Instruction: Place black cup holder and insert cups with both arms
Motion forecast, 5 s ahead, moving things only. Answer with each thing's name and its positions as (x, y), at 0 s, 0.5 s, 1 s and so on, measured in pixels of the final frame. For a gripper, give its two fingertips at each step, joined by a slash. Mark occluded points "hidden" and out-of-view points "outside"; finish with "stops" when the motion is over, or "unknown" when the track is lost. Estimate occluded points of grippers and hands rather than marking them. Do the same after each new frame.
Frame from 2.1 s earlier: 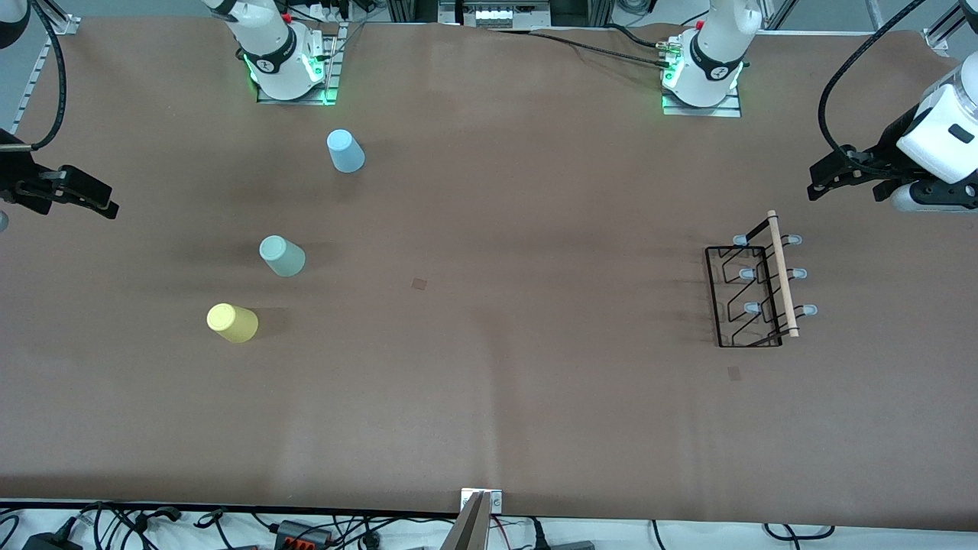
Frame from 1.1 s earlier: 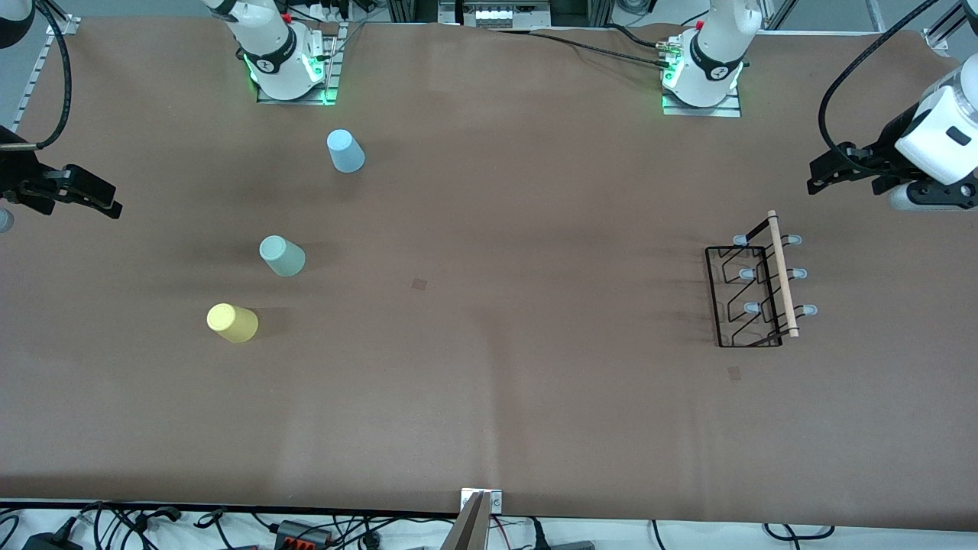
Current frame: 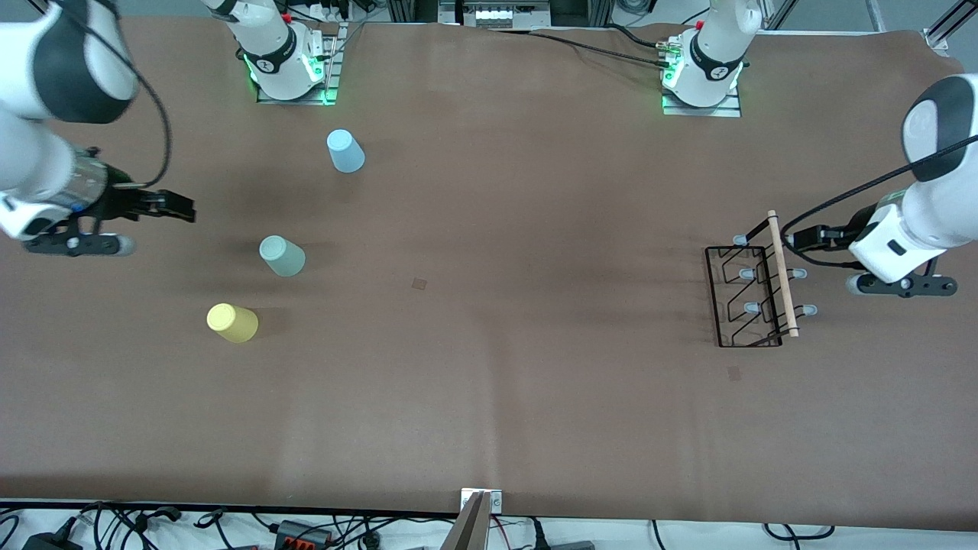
black wire cup holder with wooden handle: (756, 287) (756, 287) (756, 287) (756, 287) (756, 287) (757, 285) (745, 277) (666, 258) (562, 255) (541, 255) (527, 255)
robot's left gripper: (798, 248)/(850, 249) (778, 264)/(825, 268) (762, 270)/(804, 273) (761, 272)/(797, 275) (767, 273)/(790, 275) (772, 273)/(780, 273) (775, 266)/(784, 267) (667, 238)/(676, 238) (560, 234)/(568, 234) (519, 234)/(527, 234) (515, 238)/(522, 237)
robot's right gripper: (139, 216)/(191, 217) (205, 227)/(251, 225) (221, 251)/(265, 249) (226, 259)/(268, 260) (243, 256)/(282, 262) (252, 253)/(291, 259) (254, 250)/(292, 256) (258, 244)/(295, 250) (258, 244)/(295, 250) (258, 246)/(295, 252) (264, 249)/(290, 254)

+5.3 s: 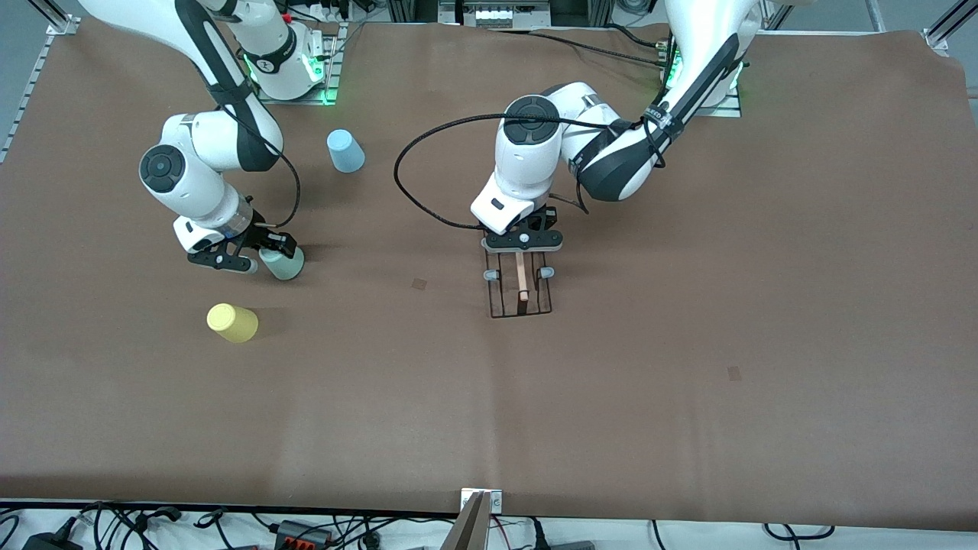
pale green cup: (281, 258) (299, 241) (318, 224) (361, 213) (423, 207) (483, 202) (484, 202) (491, 218) stops
robot's left gripper: (506, 237)/(525, 236) (495, 236)/(540, 234) (569, 221)/(621, 223) (693, 251)/(753, 257) (781, 234)/(838, 246) (818, 207)/(880, 213) (809, 205)/(871, 211) (805, 200)/(868, 207) stops
robot's right gripper: (263, 251)/(289, 255) (263, 239)/(289, 244) (283, 222)/(311, 229) (365, 182)/(393, 194) (453, 172)/(480, 185) (468, 185)/(493, 199) (470, 186)/(495, 200) (461, 184)/(498, 205) (403, 204)/(444, 224) (293, 236)/(339, 242) (198, 269)/(245, 263)

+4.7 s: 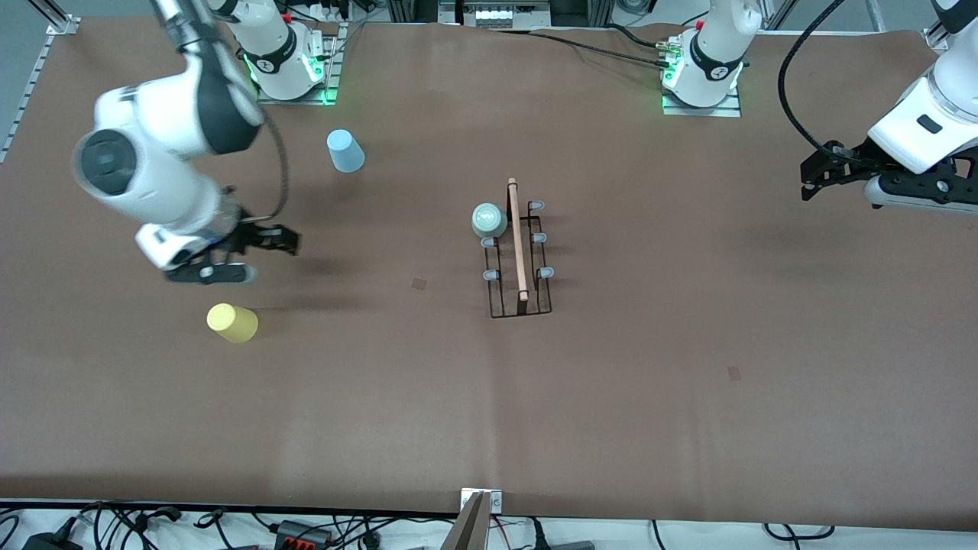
yellow cup: (232, 322) (232, 322) (232, 322) (232, 322) (232, 322) (232, 322) (233, 322) (235, 324) (235, 322) (295, 287) (404, 260)
robot's right gripper: (245, 251)/(292, 251) (195, 284)/(240, 276) (194, 310)/(239, 302) (196, 312)/(239, 305) (204, 319)/(246, 312) (208, 319)/(250, 312) (209, 320)/(250, 313) (215, 321)/(245, 316) (209, 320)/(240, 315) (262, 280)/(296, 283) (388, 242)/(418, 252)

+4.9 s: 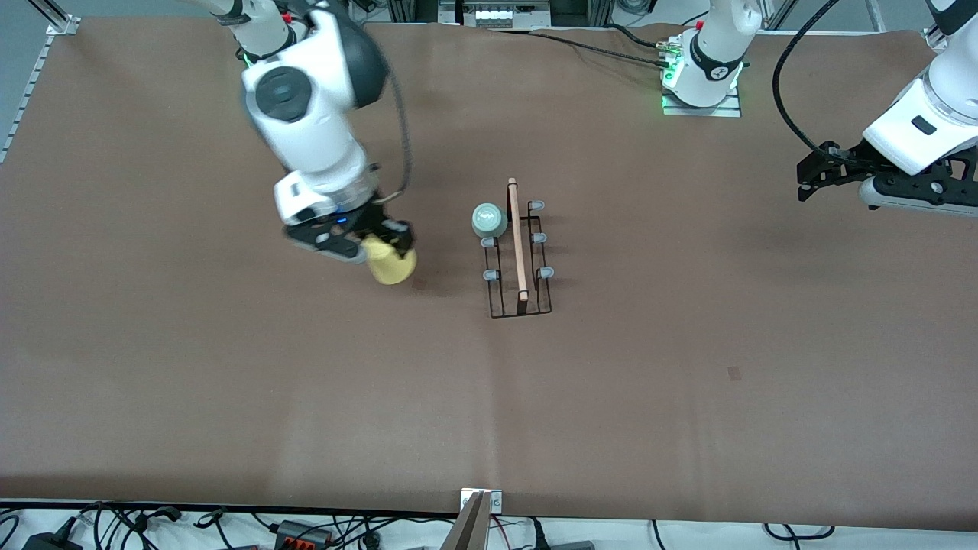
yellow cup: (388, 260) (468, 262) (484, 272) (492, 274) stops
robot's right gripper: (367, 246)/(398, 256) (452, 245)/(482, 255) (467, 256)/(497, 266) (476, 258)/(506, 267) (471, 256)/(513, 269) (420, 256)/(464, 273) (233, 237)/(281, 255) (45, 200)/(100, 217) (19, 180)/(77, 195) (57, 198)/(119, 202) (57, 198)/(119, 202)

